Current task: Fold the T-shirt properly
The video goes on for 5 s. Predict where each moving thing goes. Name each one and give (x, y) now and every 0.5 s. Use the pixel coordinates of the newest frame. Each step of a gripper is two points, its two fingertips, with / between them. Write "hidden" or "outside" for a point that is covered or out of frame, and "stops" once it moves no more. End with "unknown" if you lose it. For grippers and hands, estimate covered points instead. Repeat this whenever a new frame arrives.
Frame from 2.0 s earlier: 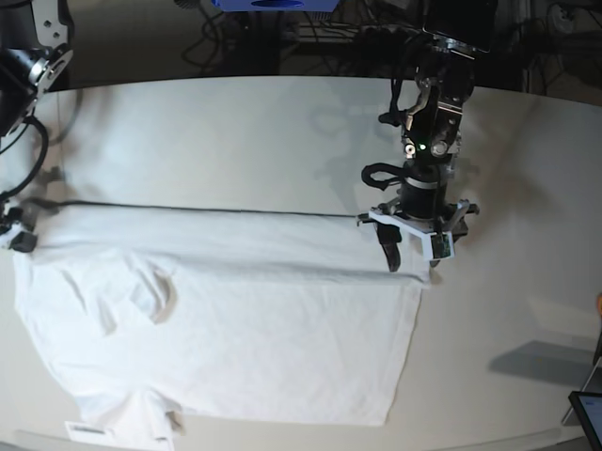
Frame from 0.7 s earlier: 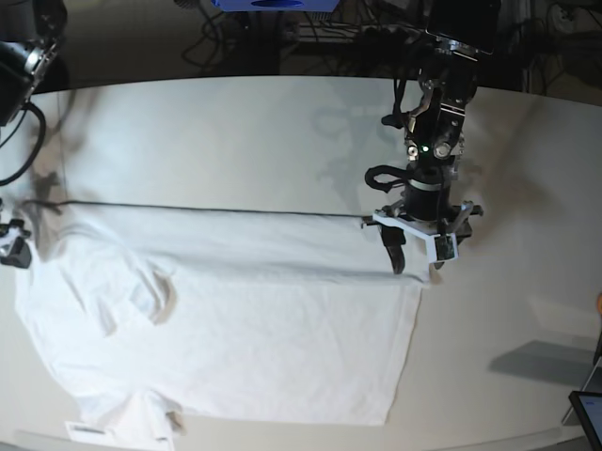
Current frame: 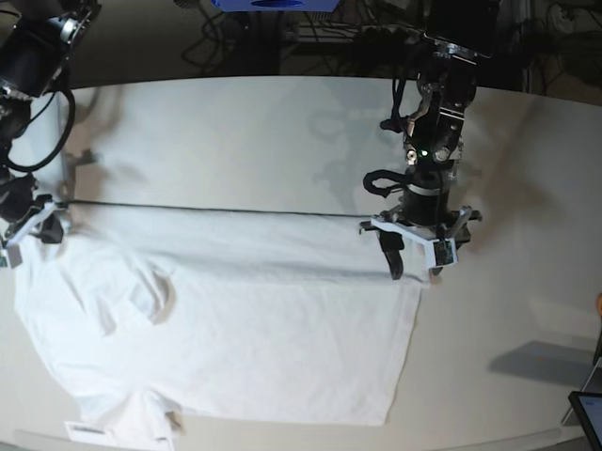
white T-shirt: (218, 313) (218, 313) (219, 312) (220, 310) (220, 309) (220, 309) (220, 307) (218, 304) (216, 302) (213, 299) (209, 296)
robot's left gripper: (426, 265)/(392, 269) (428, 249)/(396, 253) (428, 250)/(397, 254) (428, 246)/(397, 251) (421, 275)/(385, 280) (413, 249)/(381, 254) (412, 230)/(380, 234) (399, 216)/(367, 221) (409, 237)/(381, 250) (390, 208)/(377, 215) (385, 198)/(375, 202)
robot's right gripper: (64, 240)/(63, 240) (56, 229)/(55, 229) (54, 226)/(53, 226) (41, 231)/(40, 231) (27, 251)/(26, 251) (59, 235)/(58, 235) (68, 233)/(67, 233) (59, 219)/(58, 219) (58, 219)/(57, 219) (55, 210)/(54, 210) (54, 206)/(53, 207)

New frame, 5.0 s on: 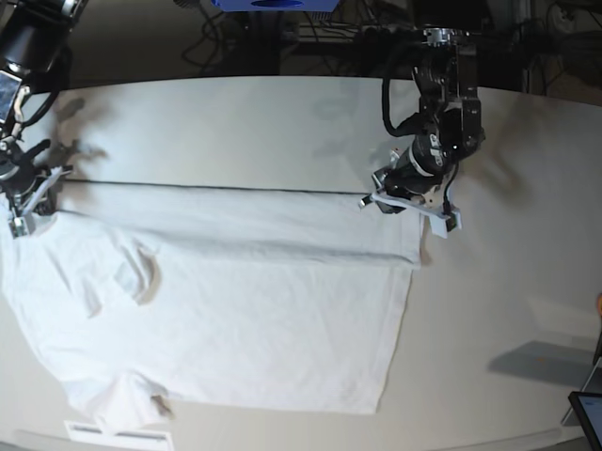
white T-shirt: (209, 296) (207, 295) (206, 296) (204, 260) (205, 235) (204, 234) (204, 234) (204, 234) (208, 230) (214, 219) (214, 219)
robot's left gripper: (385, 198)/(375, 202) (405, 236)/(404, 236) (384, 226)/(384, 226) (399, 171)/(399, 171) (401, 142)/(401, 142) (405, 141)/(404, 141) (398, 161)/(398, 161) (395, 166)/(395, 166) (407, 157)/(407, 157) (419, 144)/(419, 144) (418, 153)/(418, 153)
robot's right gripper: (54, 206)/(53, 207) (53, 205)/(52, 205) (53, 205)/(52, 205) (46, 181)/(45, 181) (43, 155)/(41, 155) (41, 138)/(39, 138) (9, 170)/(7, 170) (34, 159)/(32, 159) (42, 144)/(41, 144) (51, 124)/(50, 124) (40, 144)/(39, 144)

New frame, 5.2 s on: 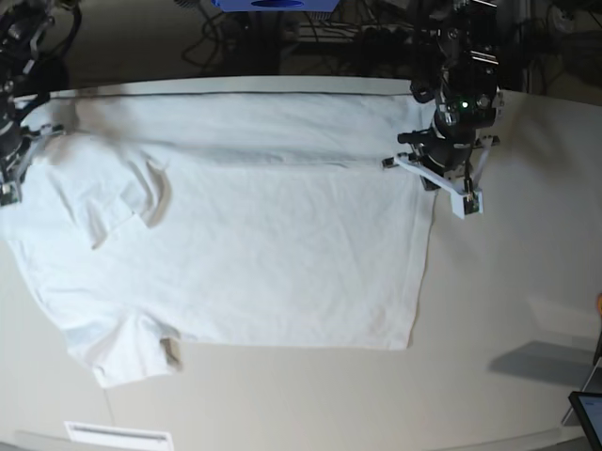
robot's left gripper: (419, 174)/(419, 174) (432, 251)/(432, 251) (470, 287)/(470, 287) (467, 273)/(467, 273) (466, 270)/(466, 270) (465, 270)/(465, 270) (468, 266)/(468, 266) (395, 254)/(395, 254) (364, 207)/(364, 207) (373, 189)/(373, 189) (375, 171)/(375, 171)
robot's right gripper: (27, 175)/(26, 176) (14, 279)/(13, 279) (6, 319)/(5, 319) (28, 328)/(5, 322) (37, 323)/(15, 307) (57, 307)/(32, 295) (58, 312)/(31, 300) (19, 270)/(17, 270) (21, 241)/(21, 241) (43, 215)/(43, 215) (53, 202)/(53, 202)

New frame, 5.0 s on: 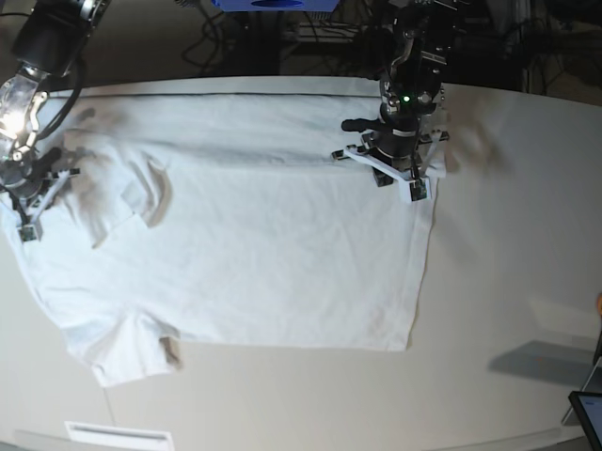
white T-shirt: (214, 220) (227, 213) (238, 212) (238, 212) (238, 212) (243, 213) (249, 213) (261, 212) (280, 208) stops
robot's left gripper: (375, 171)/(375, 171) (428, 157)/(428, 157) (441, 162)/(441, 162) (454, 165)/(454, 165) (472, 185)/(472, 185) (403, 181)/(403, 181) (395, 171)/(395, 171) (435, 160)/(435, 160) (443, 175)/(443, 175) (455, 170)/(455, 171) (492, 190)/(492, 190)
robot's right gripper: (53, 202)/(53, 202) (81, 202)/(81, 202) (90, 205)/(89, 205) (31, 223)/(30, 223) (29, 237)/(28, 237) (43, 241)/(42, 241) (43, 239)/(42, 240) (48, 237)/(48, 237) (56, 236)/(55, 236) (59, 236)/(58, 236) (81, 272)/(64, 277)

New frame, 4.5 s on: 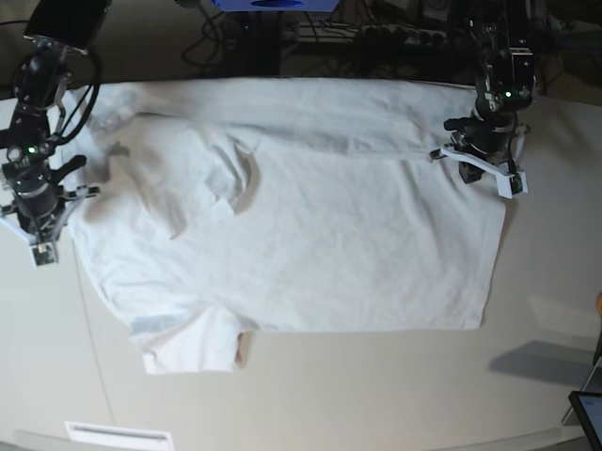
white T-shirt: (281, 207) (281, 207) (281, 207) (281, 207) (281, 207) (279, 208) (271, 213) stops
robot's left gripper: (455, 170)/(455, 171) (492, 190)/(492, 190) (498, 245)/(498, 245) (496, 224)/(495, 224) (498, 231)/(498, 231) (502, 235)/(499, 236) (509, 257)/(504, 260) (506, 287)/(473, 305) (465, 319)/(429, 331) (473, 336)/(437, 351) (463, 321)/(427, 336)
robot's right gripper: (59, 236)/(58, 236) (81, 272)/(64, 277) (111, 291)/(81, 295) (123, 295)/(94, 297) (122, 295)/(105, 296) (116, 294)/(114, 294) (89, 284)/(87, 284) (90, 282)/(89, 282) (95, 280)/(93, 280) stops

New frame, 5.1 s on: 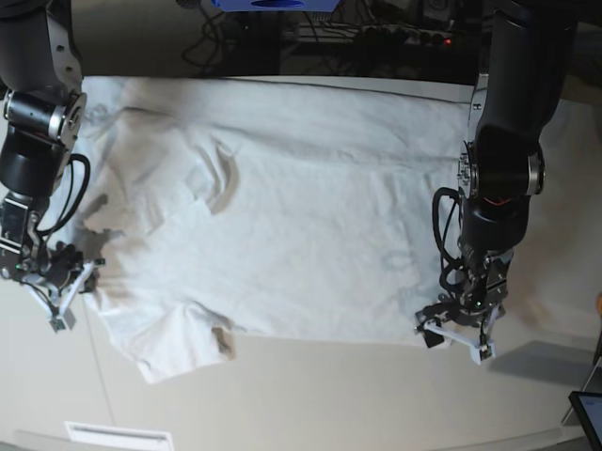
white T-shirt: (269, 213) (270, 213) (271, 213) (270, 215) (269, 217) (265, 216) (259, 212) (257, 206) (254, 200) (252, 194) (250, 190)
robot's left gripper: (463, 320)/(427, 335) (444, 322)/(419, 329) (439, 324)/(436, 324) (443, 319)/(440, 319) (460, 328)/(457, 328) (460, 316)/(456, 316) (453, 307)/(449, 307) (453, 289)/(449, 289) (452, 289)/(448, 289) (450, 271)/(446, 271) (445, 255)/(441, 254)
robot's right gripper: (96, 280)/(94, 280) (96, 279)/(94, 280) (96, 281)/(95, 281) (88, 288)/(86, 288) (82, 297)/(81, 298) (67, 300)/(66, 300) (60, 283)/(58, 283) (52, 275)/(51, 275) (40, 275)/(39, 275) (43, 255)/(41, 255) (48, 238)/(46, 238)

